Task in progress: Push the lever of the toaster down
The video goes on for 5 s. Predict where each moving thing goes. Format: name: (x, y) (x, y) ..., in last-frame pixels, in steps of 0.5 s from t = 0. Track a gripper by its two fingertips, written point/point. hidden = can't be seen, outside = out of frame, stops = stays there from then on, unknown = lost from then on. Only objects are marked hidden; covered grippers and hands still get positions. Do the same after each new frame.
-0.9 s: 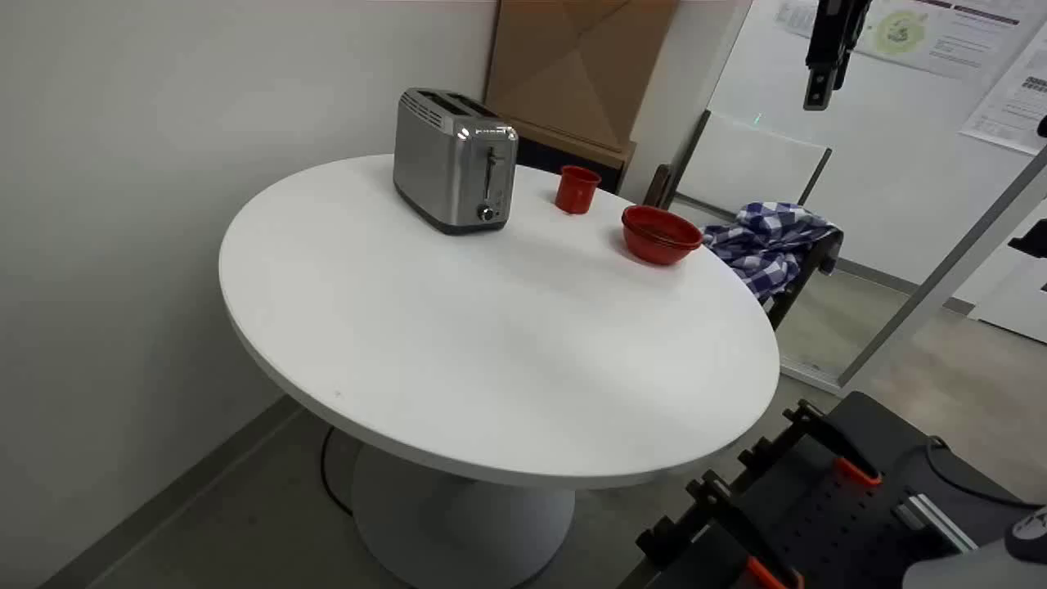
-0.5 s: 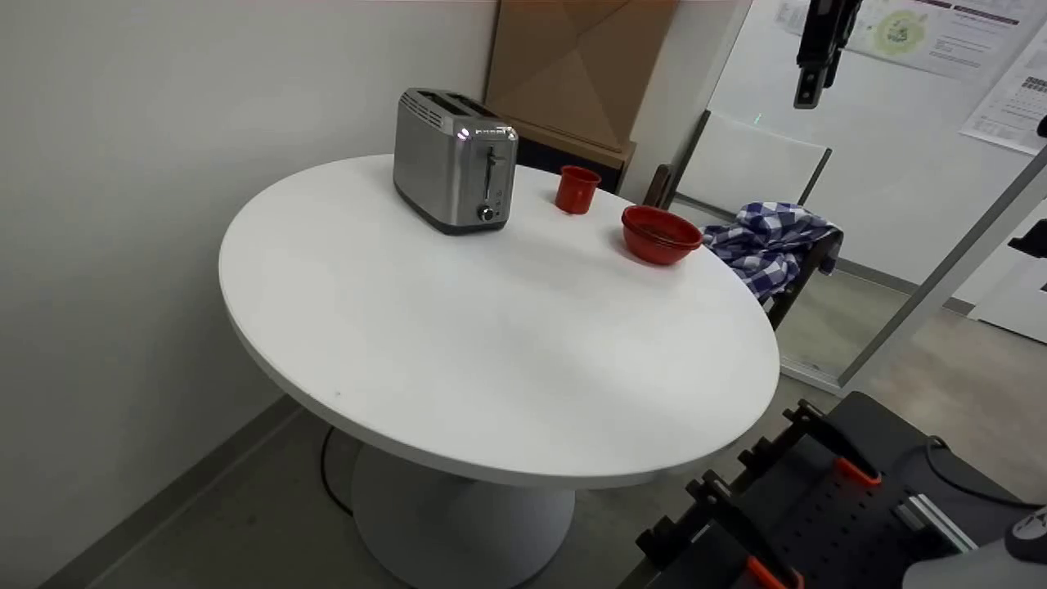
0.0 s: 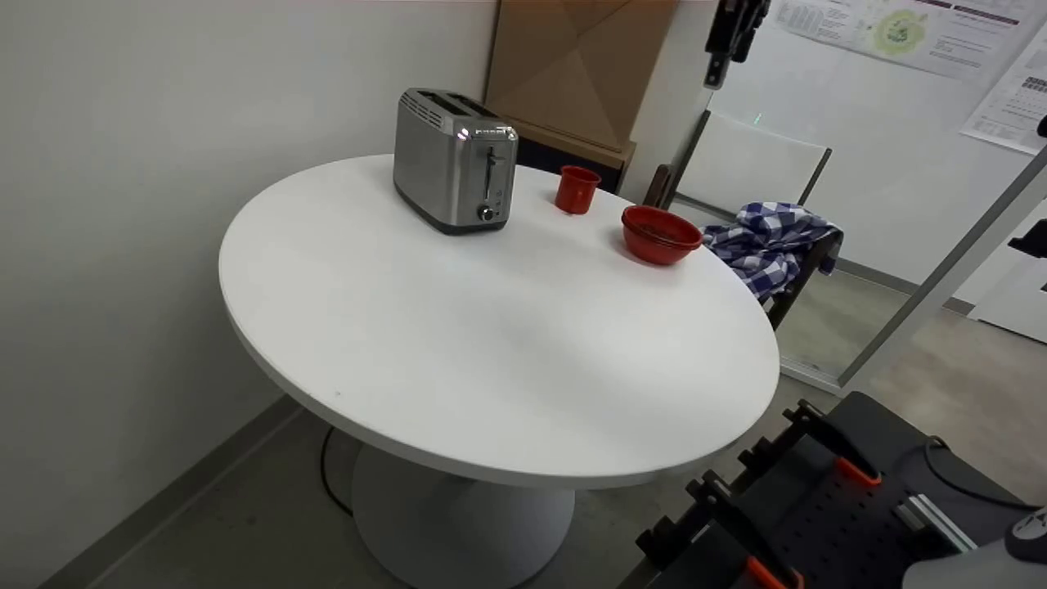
black toaster lever: (496, 159) (496, 159) (496, 159) (496, 159) (496, 159) (495, 161) (493, 173) (491, 186) (489, 195) stops
gripper: (733, 61)/(709, 86) (660, 66)/(621, 86) (604, 92)/(567, 109) (557, 127)/(543, 134) (513, 143)/(513, 143) (495, 154)/(494, 154) (491, 168)/(491, 168) (488, 193)/(488, 193) (491, 192)/(487, 194) (540, 171)/(518, 182) (588, 158)/(561, 166)

